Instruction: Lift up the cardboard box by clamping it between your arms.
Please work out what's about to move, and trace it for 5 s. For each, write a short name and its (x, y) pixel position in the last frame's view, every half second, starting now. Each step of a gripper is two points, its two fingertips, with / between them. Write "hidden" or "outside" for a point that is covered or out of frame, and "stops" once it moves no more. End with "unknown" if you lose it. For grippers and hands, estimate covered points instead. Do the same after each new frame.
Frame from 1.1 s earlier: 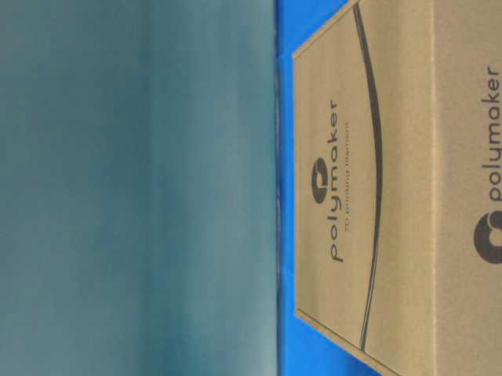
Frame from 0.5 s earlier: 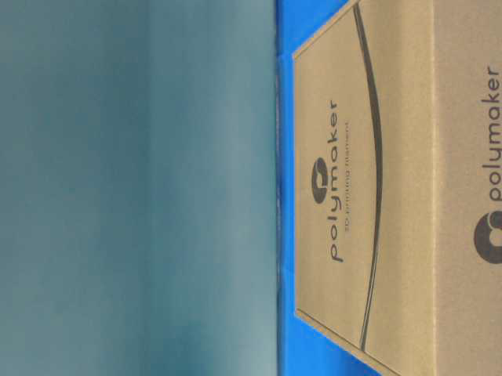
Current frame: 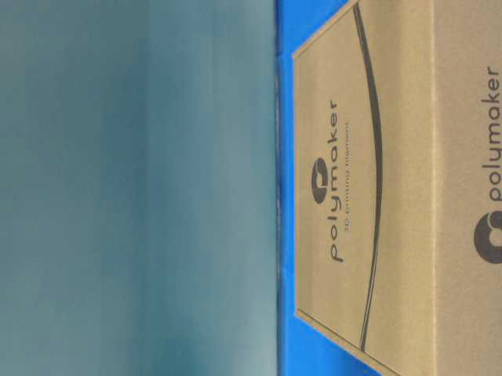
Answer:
brown Polymaker cardboard box: (412, 185) (412, 185) (412, 185) (412, 186) (410, 187) (402, 185) (334, 180) (236, 178) (70, 178) (0, 176) (0, 174)
left gripper: outside outside outside outside (373, 352)/(391, 365) (363, 351)/(382, 365) (302, 347)/(316, 365) (209, 349)/(215, 370) outside outside outside
right gripper: outside outside outside outside (375, 28)/(391, 9) (369, 28)/(383, 9) (309, 23)/(320, 6) (220, 18)/(225, 2) outside outside outside

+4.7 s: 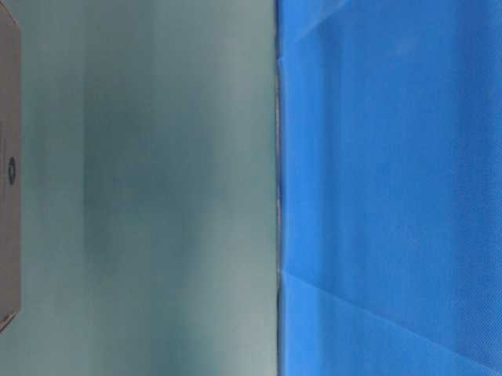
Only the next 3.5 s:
brown Polymaker cardboard box: (0, 174) (0, 174) (127, 179) (254, 184) (335, 186) (387, 186) (410, 186) (409, 182)
left gripper: outside outside outside (275, 354)/(289, 373) (302, 354)/(319, 372) (347, 354)/(367, 372) (367, 354)/(388, 370) (366, 354)/(386, 371)
right gripper: outside outside outside (278, 23)/(290, 5) (307, 23)/(320, 5) (354, 23)/(369, 5) (376, 23)/(391, 5) (373, 19)/(389, 2)

